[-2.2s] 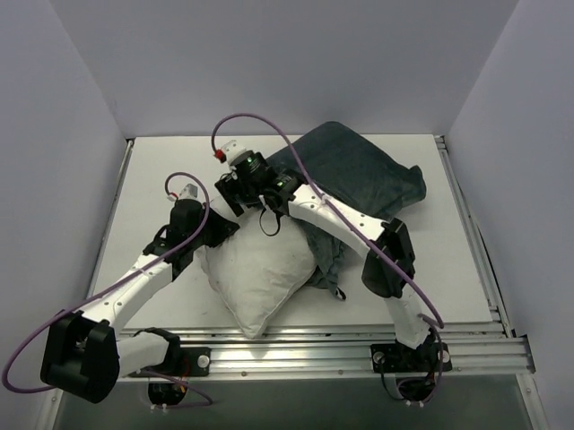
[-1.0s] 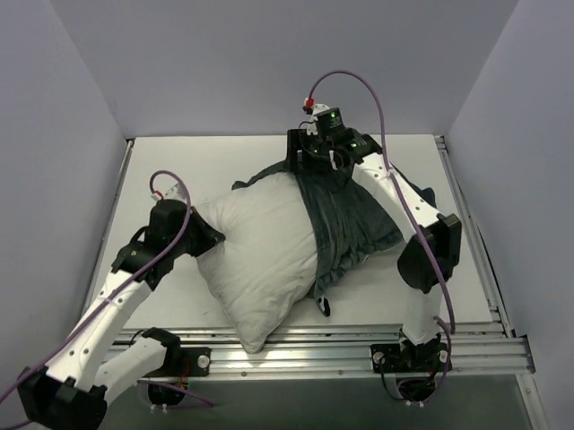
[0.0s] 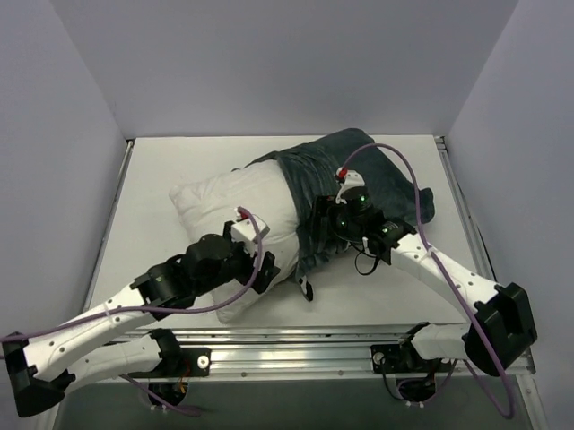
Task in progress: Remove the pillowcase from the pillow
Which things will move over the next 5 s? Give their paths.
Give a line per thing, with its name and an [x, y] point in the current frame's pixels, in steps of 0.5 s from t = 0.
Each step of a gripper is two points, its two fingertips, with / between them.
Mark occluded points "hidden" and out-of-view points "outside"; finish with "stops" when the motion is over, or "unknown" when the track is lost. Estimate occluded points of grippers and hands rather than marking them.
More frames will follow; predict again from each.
white pillow: [278, 215] [276, 213] [275, 212] [273, 211] [272, 211] [271, 211] [273, 222] [276, 236] [283, 253] stops
dark green pillowcase: [351, 192] [347, 189] [344, 186] [341, 184] [339, 185] [338, 186] [332, 184] [324, 181] [327, 198] [328, 197] [338, 194]
robot's left gripper: [255, 247]/[279, 268] [250, 224]/[274, 246] [253, 229]/[277, 249] [264, 236]/[286, 256] [277, 243]/[277, 243] [266, 242]/[266, 242] [241, 233]/[241, 233] [230, 255]/[246, 259] [220, 233]/[250, 229] [252, 238]/[253, 238] [246, 239]/[246, 239]
robot's right gripper: [307, 224]/[335, 222] [301, 215]/[329, 212] [306, 226]/[334, 223] [305, 251]/[333, 247] [294, 264]/[321, 259] [304, 254]/[310, 253] [356, 200]/[358, 201] [360, 212]/[364, 214] [357, 208]/[383, 208] [284, 187]/[312, 175] [245, 210]/[267, 189]

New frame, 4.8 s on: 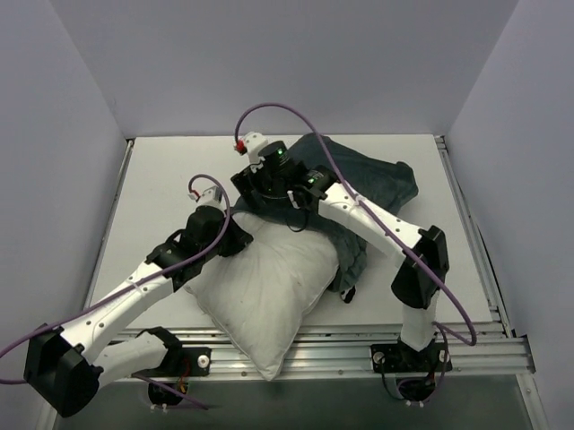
white pillow: [285, 253] [283, 254] [267, 258] [259, 254] [258, 240] [256, 236] [244, 219] [243, 224] [243, 228] [242, 226] [250, 225]
dark green pillowcase: [337, 194] [338, 194] [363, 228] [356, 226] [339, 215] [342, 207] [320, 174] [322, 175] [324, 175] [323, 176] [320, 164]
robot's left gripper: [250, 238]/[250, 238] [241, 241]/[241, 241] [230, 237]/[230, 237] [223, 233]/[223, 233] [219, 200]/[227, 199] [240, 209]/[267, 230] [249, 236]/[272, 261] [259, 242]/[281, 265] [270, 255]/[270, 255] [269, 252]/[269, 252] [250, 234]/[250, 234]
robot's right gripper: [246, 199]/[271, 179] [266, 196]/[267, 195] [338, 165]/[341, 165] [326, 161]/[339, 161] [314, 226]/[338, 222] [311, 240]/[335, 239] [304, 206]/[331, 206] [303, 224]/[332, 221] [300, 248]/[327, 243] [292, 255]/[314, 250] [338, 202]/[341, 203]

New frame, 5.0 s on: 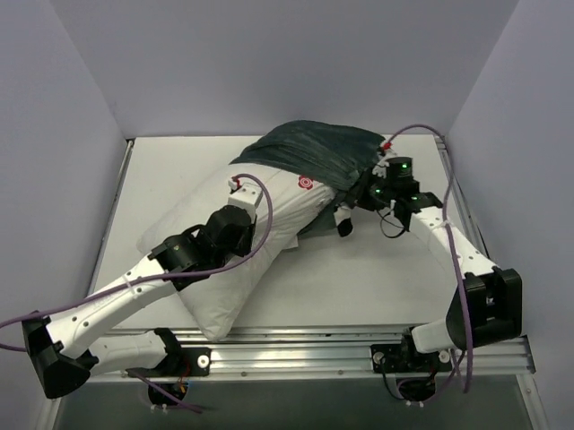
white pillow: [250, 225] [257, 230] [257, 240] [255, 243] [251, 252] [248, 261] [248, 261] [247, 261] [242, 260] [240, 257] [239, 251]
dark green pillowcase: [320, 163] [335, 173] [340, 194] [342, 199] [337, 200] [345, 207] [353, 210] [356, 210] [352, 202] [348, 197] [347, 195]
robot's left gripper: [249, 234]/[249, 234] [240, 234]/[246, 237] [225, 209]/[258, 204] [237, 210]/[253, 201] [249, 216]/[249, 216] [243, 231]/[243, 231] [229, 228]/[241, 223] [264, 233]/[291, 255] [299, 263]/[316, 292] [302, 261]/[303, 261] [295, 250]/[295, 250]
robot's right gripper: [345, 197]/[348, 199] [359, 200]/[370, 205] [359, 183]/[387, 187] [301, 166]/[331, 158] [276, 190]/[300, 178] [325, 164]/[328, 164] [316, 161]/[331, 163] [351, 178]/[384, 182] [348, 236]/[377, 242] [349, 239]/[378, 246] [344, 240]/[368, 248]

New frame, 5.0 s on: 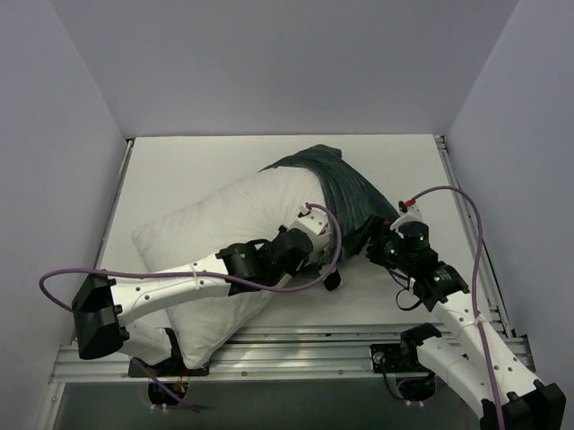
white pillow: [239, 251] [230, 248] [218, 224] [205, 227] [192, 230] [192, 230] [195, 230] [192, 233] [196, 227] [184, 201] [173, 189]
dark green pillowcase: [347, 194] [336, 194] [335, 182] [354, 190] [328, 210] [322, 206] [321, 199] [333, 202] [354, 201] [400, 163] [421, 149]
robot's left gripper: [294, 249]/[294, 249] [283, 243]/[283, 243] [226, 204]/[226, 204] [205, 216]/[205, 216] [199, 233]/[199, 233] [200, 234]/[200, 234] [206, 235]/[206, 235] [206, 235]/[206, 235] [189, 236]/[189, 236] [169, 150]/[169, 150] [179, 143]/[179, 143]
robot's right gripper: [344, 239]/[367, 247] [351, 225]/[353, 226] [383, 168]/[385, 170] [408, 166]/[413, 172] [364, 187]/[387, 194] [299, 248]/[323, 240] [330, 229]/[332, 229] [352, 219]/[355, 219] [375, 213]/[378, 214] [453, 76]/[456, 78] [429, 67]/[431, 69]

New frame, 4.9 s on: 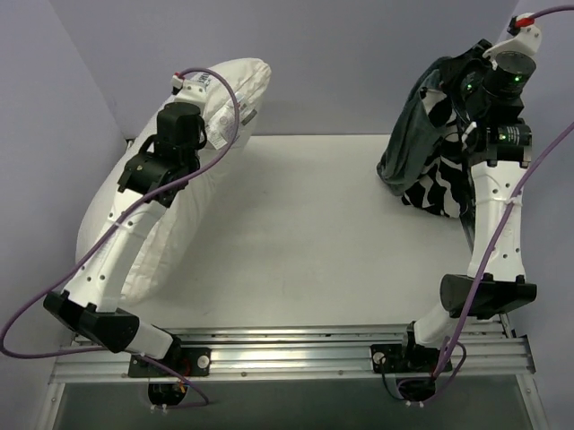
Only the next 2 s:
white pillow: [170, 184] [191, 225] stops
dark green pillowcase: [428, 143] [371, 190] [331, 246] [324, 258] [323, 261]
robot's left gripper: [176, 138]/[176, 138] [174, 180]/[208, 180] [135, 193]/[175, 186] [143, 199]/[181, 192] [124, 200]/[164, 192]
robot's right gripper: [440, 62]/[443, 64] [306, 179]/[308, 179] [285, 320]/[291, 316] [314, 224]/[352, 220] [452, 149]/[487, 175]

